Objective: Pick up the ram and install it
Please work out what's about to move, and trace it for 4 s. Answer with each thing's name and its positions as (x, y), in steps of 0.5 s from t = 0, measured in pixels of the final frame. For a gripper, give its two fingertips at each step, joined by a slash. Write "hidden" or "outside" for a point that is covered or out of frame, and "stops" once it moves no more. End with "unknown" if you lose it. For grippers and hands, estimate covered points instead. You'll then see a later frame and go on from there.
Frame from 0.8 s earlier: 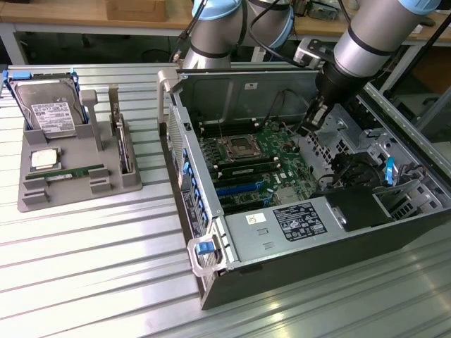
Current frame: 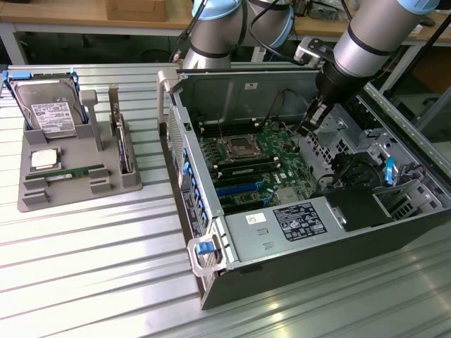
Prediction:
gripper: (303, 131)/(303, 132) (304, 131)/(304, 132) (305, 131)/(305, 132) (306, 132)/(306, 132) (308, 132)/(307, 132) (309, 132)/(308, 132) (310, 132)/(310, 132) stops

